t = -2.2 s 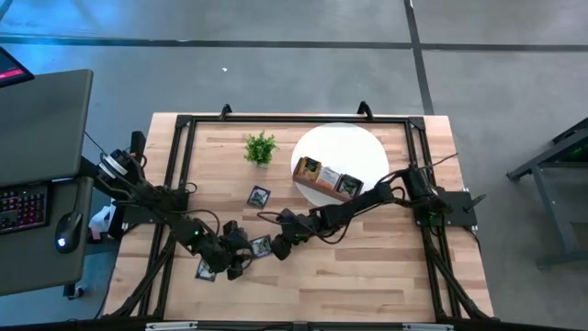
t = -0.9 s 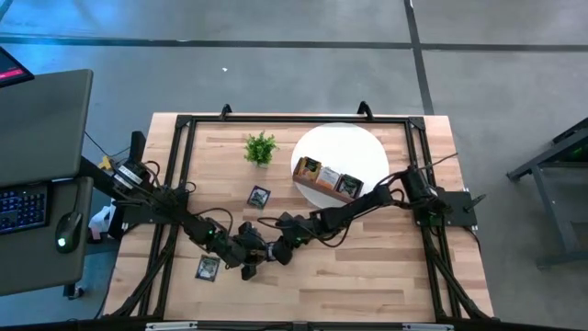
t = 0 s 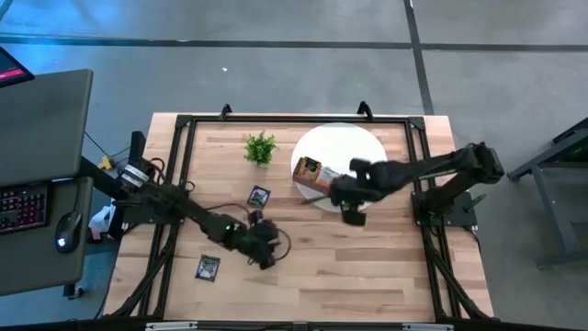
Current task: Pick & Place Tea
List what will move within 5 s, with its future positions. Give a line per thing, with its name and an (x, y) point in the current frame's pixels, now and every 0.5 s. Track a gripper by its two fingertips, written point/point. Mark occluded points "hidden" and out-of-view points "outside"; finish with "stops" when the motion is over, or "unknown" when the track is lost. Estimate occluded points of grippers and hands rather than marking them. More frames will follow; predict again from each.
dark green tea packet: (208, 268) (208, 268) (208, 268) (208, 268) (208, 268) (208, 268) (208, 268) (208, 268) (215, 268) (229, 266) (240, 260)
robot's left gripper: (278, 234)/(280, 243) (274, 210)/(277, 220) (236, 175)/(241, 185) (219, 167)/(224, 176) (218, 166)/(223, 174) (229, 189)/(234, 196) (230, 227)/(230, 234) (208, 260)/(207, 269) (201, 262)/(201, 271) (239, 247)/(242, 256) (246, 244)/(248, 252)
robot's right gripper: (346, 195)/(346, 195) (346, 185)/(346, 185) (344, 184)/(344, 184) (344, 185)/(344, 182) (344, 191)/(345, 184) (295, 205)/(296, 197) (260, 228)/(259, 220) (258, 235)/(257, 227) (260, 234)/(259, 227) (260, 235)/(259, 227) (264, 235)/(264, 228)

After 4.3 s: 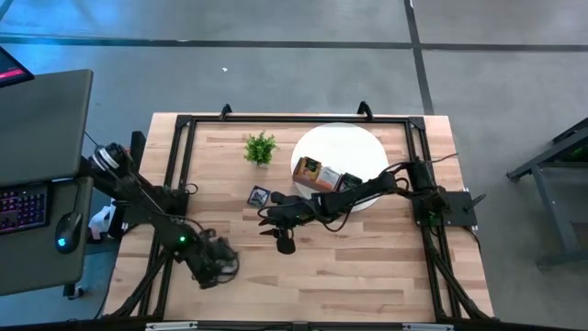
dark green tea packet: (225, 268) (236, 263) (247, 257) (252, 252) (261, 246) hidden hidden hidden hidden hidden hidden
robot's left gripper: (220, 260)/(220, 269) (244, 242)/(247, 250) (247, 252)/(249, 260) (241, 259)/(242, 263) (252, 246)/(252, 247) (254, 244)/(254, 244) (256, 242)/(256, 242) (260, 237)/(260, 237) (262, 233)/(263, 236) (261, 221)/(263, 225) (247, 204)/(249, 207)
robot's right gripper: (260, 234)/(259, 227) (263, 235)/(263, 228) (263, 236)/(265, 230) (261, 244)/(262, 238) (261, 247)/(263, 241) (265, 240)/(265, 240) (322, 205)/(322, 205) (346, 191)/(346, 191) (349, 187)/(349, 187) (351, 187)/(352, 179) (301, 189)/(303, 181)

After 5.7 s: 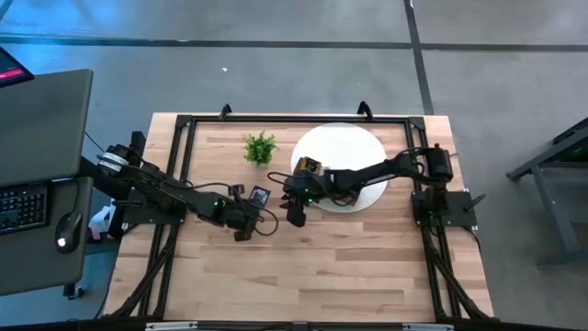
dark tea packet: (259, 197) (259, 197) (260, 198) (266, 199) (279, 213) (284, 213) (286, 216) (291, 223) (301, 255) (298, 256) (295, 246)
robot's left gripper: (252, 208)/(253, 213) (253, 202)/(253, 213) (254, 200)/(255, 208) (261, 210)/(261, 210) (278, 222)/(278, 222) (284, 225)/(284, 225) (284, 219)/(284, 221) (285, 212)/(286, 220) (299, 226)/(295, 235) (299, 235)/(293, 243) (297, 237)/(291, 245)
robot's right gripper: (280, 207)/(281, 200) (280, 209)/(281, 202) (280, 213)/(281, 206) (282, 217)/(282, 210) (285, 229)/(283, 221) (288, 223)/(286, 216) (287, 221)/(286, 220) (296, 226)/(296, 226) (306, 252)/(306, 252) (303, 253)/(303, 253) (300, 243)/(300, 243)

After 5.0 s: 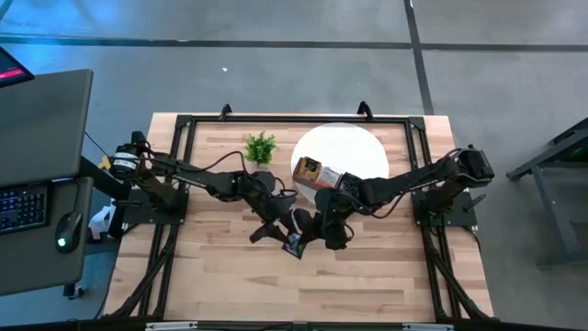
dark tea packet: (295, 246) (296, 246) (296, 246) (314, 215) (318, 207) (321, 200) (321, 198) (321, 198) hidden hidden hidden
robot's left gripper: (297, 237)/(291, 245) (294, 240)/(292, 242) (293, 241)/(293, 241) (306, 215)/(306, 215) (313, 203)/(313, 203) (313, 198)/(313, 199) (315, 196)/(315, 197) (313, 195)/(314, 199) (310, 189)/(312, 198) stops
robot's right gripper: (300, 243)/(300, 243) (299, 243)/(299, 243) (300, 244)/(296, 241) (327, 205)/(326, 201) (332, 200)/(333, 196) (326, 202)/(328, 194) (325, 198)/(325, 195) (327, 198)/(327, 198) (362, 189)/(362, 188) (355, 190)/(355, 190) (355, 190)/(356, 184)

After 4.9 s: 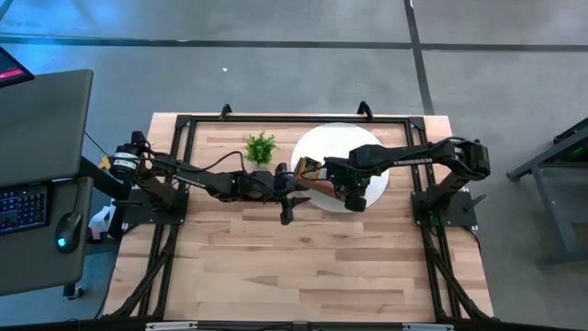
robot's left gripper: (309, 190)/(310, 199) (279, 173)/(282, 182) (228, 165)/(229, 174) (228, 175)/(228, 184) (235, 187)/(235, 196) stops
robot's right gripper: (355, 190)/(355, 185) (350, 189)/(351, 181) (357, 190)/(356, 181) (375, 194)/(373, 185) (370, 193)/(369, 185) stops

